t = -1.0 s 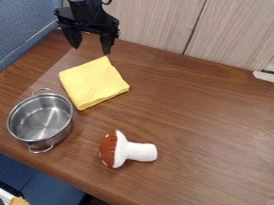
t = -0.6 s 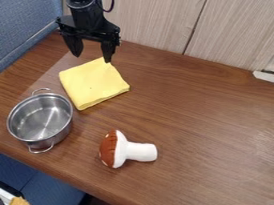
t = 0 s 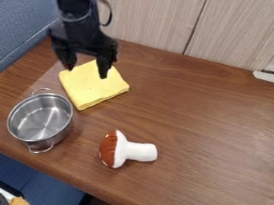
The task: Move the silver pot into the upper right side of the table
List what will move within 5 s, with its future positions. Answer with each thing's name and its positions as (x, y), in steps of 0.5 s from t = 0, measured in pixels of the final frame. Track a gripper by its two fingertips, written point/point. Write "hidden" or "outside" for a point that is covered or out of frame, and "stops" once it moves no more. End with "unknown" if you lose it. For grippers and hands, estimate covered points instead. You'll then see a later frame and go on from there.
silver pot: (40, 121) (40, 121) (42, 120) (44, 118) (40, 114) (55, 82) (124, 59) (165, 69) (174, 83) (176, 87) (176, 88)
black robot gripper: (70, 70)/(103, 79) (51, 105)/(86, 115) (58, 123)/(86, 130) (67, 125)/(82, 131) (65, 125)/(72, 129) (83, 94)/(89, 98) (150, 73)/(156, 77) (187, 85)/(193, 89) (193, 99)/(199, 103) (191, 102)/(201, 108) (181, 93)/(208, 111)

